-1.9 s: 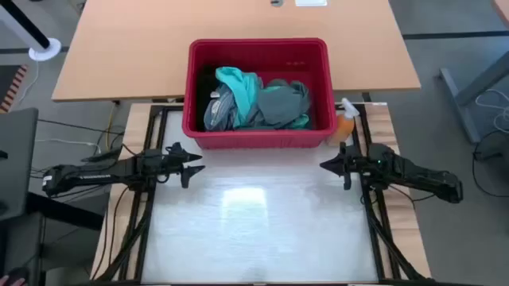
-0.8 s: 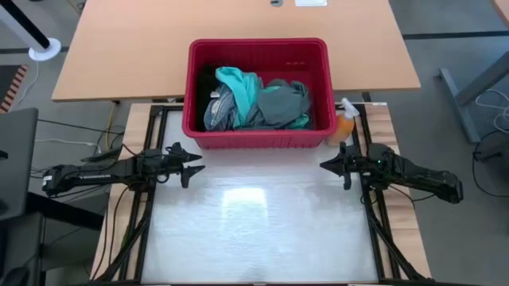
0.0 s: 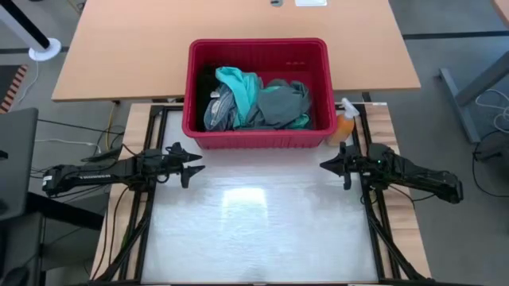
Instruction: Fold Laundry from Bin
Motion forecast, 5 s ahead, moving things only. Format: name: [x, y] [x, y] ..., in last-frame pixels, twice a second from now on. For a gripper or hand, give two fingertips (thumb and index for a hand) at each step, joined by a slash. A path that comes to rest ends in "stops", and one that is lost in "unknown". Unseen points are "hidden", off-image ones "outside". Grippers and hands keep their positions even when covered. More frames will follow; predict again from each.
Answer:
grey-green trousers: [278, 106] [278, 106] [278, 106] [278, 106] [278, 106] [278, 106] [278, 106] [278, 106] [276, 101] [282, 70] [273, 77]
turquoise garment: [251, 95] [251, 95] [251, 95] [251, 95] [251, 95] [251, 95] [251, 95] [251, 95] [252, 95] [256, 103] [276, 104]
human hand: outside outside outside outside outside [328, 284]/[329, 271] [320, 277]/[314, 256] [313, 283]/[307, 274] outside outside outside
robot's left gripper: [202, 158]/[205, 167] [203, 158]/[205, 167] [202, 155]/[205, 163] [206, 161]/[206, 170] [217, 158]/[217, 171] [222, 157]/[222, 169] [220, 160]/[220, 172] [219, 164]/[219, 176] [218, 170]/[217, 181] [220, 165]/[220, 177] [219, 176]/[218, 188]
robot's right gripper: [319, 166]/[319, 165] [319, 166]/[319, 165] [319, 166]/[319, 165] [325, 143]/[325, 142] [301, 121]/[301, 120] [280, 95]/[284, 86] [272, 101]/[276, 91] [275, 109]/[276, 106] [275, 81]/[276, 80] [311, 64]/[312, 62] [284, 32]/[285, 31]

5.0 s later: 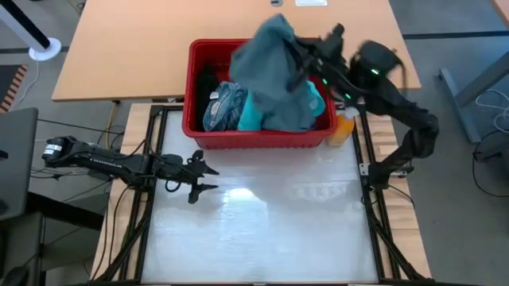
grey-green trousers: [274, 75] [260, 92] [255, 102] [254, 104] [254, 101] [252, 94] [268, 143] [263, 164] stops
turquoise garment: [277, 105] [267, 98] [259, 93] stops
robot's right gripper: [285, 36]/[286, 35] [241, 58]/[244, 55] [268, 89]/[275, 81] [277, 114]/[286, 105] [270, 112]/[270, 111] [289, 75]/[289, 74] [315, 150]/[315, 149] [275, 163]/[275, 161] [295, 162]/[296, 156] [297, 176]/[299, 167] [287, 219]/[286, 210]

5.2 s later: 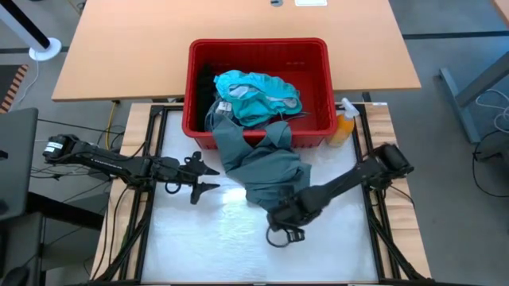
grey-green trousers: [265, 168] [265, 168] [265, 171] [268, 178] [276, 186] [283, 193] [282, 190] [270, 200] [252, 218] [248, 216] [247, 207]
robot's left gripper: [220, 175]/[220, 186] [214, 200]/[211, 211] [217, 211]/[214, 223] [224, 211]/[222, 223] [253, 225]/[250, 237] [267, 206]/[267, 217] [270, 213]/[269, 220] [260, 218]/[260, 218] outside [209, 258]/[209, 258] [215, 177]/[215, 177]
robot's right gripper: [283, 220]/[282, 212] [283, 224]/[282, 216] [287, 229]/[287, 229] [288, 247]/[288, 247] [319, 263]/[319, 263] [323, 274]/[323, 273] [320, 262]/[320, 262] [307, 248]/[307, 247] [315, 272]/[315, 272] [298, 230]/[298, 230] [296, 178]/[296, 178]

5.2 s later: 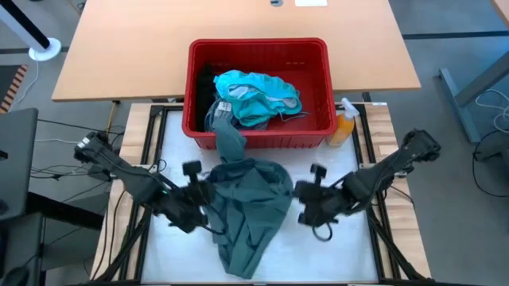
grey-green trousers: [247, 203] [246, 208] [245, 212] [245, 212] [245, 212] [245, 211] [247, 209] [258, 195] [284, 186] [295, 186] [295, 187]
robot's left gripper: [217, 191]/[217, 191] [215, 227]/[215, 230] [215, 191]/[215, 201] [223, 169]/[227, 177] [222, 169]/[225, 177] [219, 171]/[220, 171] [223, 169]/[223, 169] [199, 149]/[199, 149] [196, 155]/[196, 155] [236, 187]/[236, 198] [250, 185]/[251, 202]
robot's right gripper: [294, 194]/[294, 193] [286, 234]/[286, 234] [285, 235]/[285, 235] [284, 235]/[284, 235] [283, 235]/[283, 235] [283, 235]/[283, 235] [290, 215]/[290, 214] [310, 173]/[310, 173] [329, 143]/[329, 142] [326, 154]/[326, 154] [327, 157]/[327, 156]

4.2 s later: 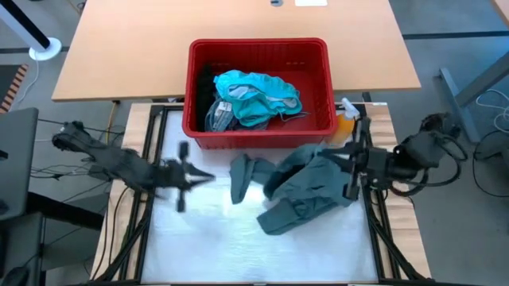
grey-green trousers: [296, 185] [295, 186] [294, 187] [295, 187] [290, 183] [281, 177] [276, 174] [272, 171] [259, 144] [256, 188] [255, 213]
robot's left gripper: [217, 178]/[217, 180] [243, 190]/[241, 205] [257, 188]/[259, 206] [261, 185]/[264, 202] [260, 196]/[261, 196] [202, 183]/[202, 183] [176, 195]/[176, 195] [209, 132]/[209, 132] [202, 86]/[202, 86] [202, 206]/[202, 206] [209, 221]/[209, 221]
robot's right gripper: [321, 153]/[321, 152] [327, 157]/[327, 156] [327, 157]/[327, 156] [327, 157]/[327, 156] [328, 151]/[329, 150] [343, 137]/[343, 136] [368, 169]/[368, 168] [361, 128]/[361, 128] [331, 105]/[331, 105] [316, 215]/[316, 215] [294, 220]/[294, 220]

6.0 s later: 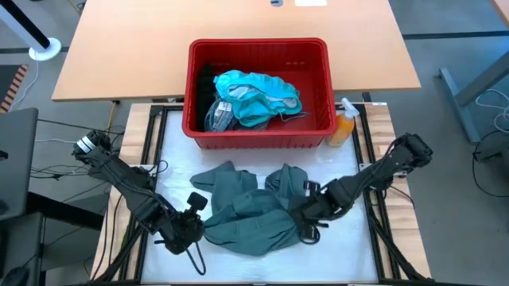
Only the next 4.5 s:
grey-green trousers: [254, 211] [254, 212] [254, 212] [254, 212] [254, 211] [256, 208] [258, 205] [268, 190] [268, 158] [260, 181]
robot's left gripper: [202, 227]/[202, 227] [202, 235]/[202, 235] [203, 234]/[203, 234] [204, 234]/[204, 234] [204, 234]/[204, 234] [204, 234]/[204, 234] [204, 221]/[204, 221] [213, 198]/[213, 198] [211, 131]/[211, 131] [201, 169]/[201, 169]
robot's right gripper: [300, 217]/[300, 217] [296, 233]/[296, 231] [298, 235]/[294, 220] [301, 239]/[295, 222] [293, 231]/[287, 217] [295, 215]/[294, 214] [308, 198]/[308, 196] [328, 178]/[329, 176] [334, 125]/[336, 123] [302, 166]/[303, 164]

